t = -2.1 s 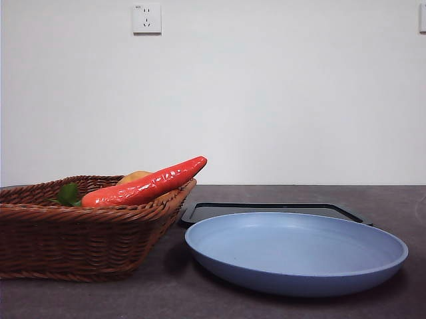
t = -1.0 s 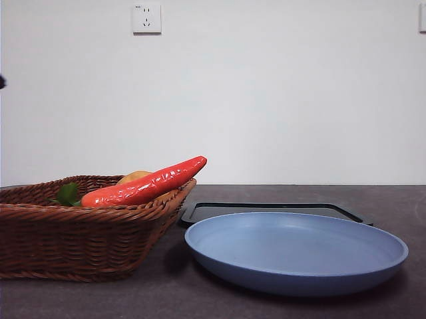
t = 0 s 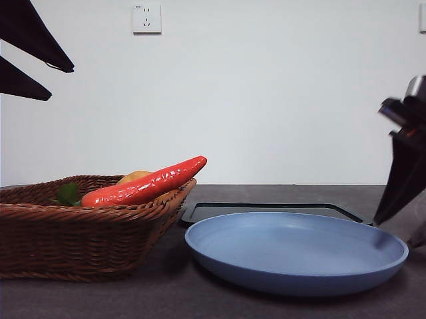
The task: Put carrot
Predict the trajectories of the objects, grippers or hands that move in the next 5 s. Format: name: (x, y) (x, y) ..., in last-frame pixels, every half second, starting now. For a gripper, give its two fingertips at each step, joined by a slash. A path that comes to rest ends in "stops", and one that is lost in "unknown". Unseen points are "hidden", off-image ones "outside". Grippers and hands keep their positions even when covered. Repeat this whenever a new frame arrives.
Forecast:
carrot with green leaves: (138, 186) (138, 186) (138, 186) (138, 186) (174, 93) (226, 46) (275, 131) (303, 173) (302, 194) (272, 197) (271, 201)
blue plate: (296, 253) (303, 241) (335, 184) (354, 160) (353, 158) (342, 163) (328, 173) (322, 186) (310, 199) (281, 200) (280, 206)
left gripper: (73, 68)/(50, 97) (78, 71)/(56, 99) (121, 126)/(102, 133) (140, 188)/(126, 182) outside outside (316, 115)/(276, 120) (324, 130)/(280, 144) outside outside outside
right gripper: (376, 223)/(409, 245) (381, 235)/(396, 246) outside outside outside outside (418, 172)/(425, 182) (413, 182)/(421, 191) (383, 191)/(390, 199) (335, 193)/(346, 202) (345, 153)/(360, 163)

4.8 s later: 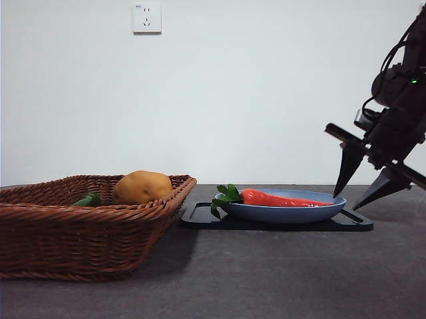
left gripper: outside outside (61, 44)/(59, 49) (61, 59)/(59, 65) (61, 73)/(59, 79) outside outside outside outside outside outside
right gripper: (334, 197)/(354, 209) (363, 76)/(371, 82) (379, 21)/(383, 26) (389, 33)/(392, 39) (395, 50)/(397, 56) (395, 50)/(397, 56) (395, 50)/(397, 56) (395, 50)/(397, 56) (395, 50)/(397, 56) (395, 50)/(397, 56) outside

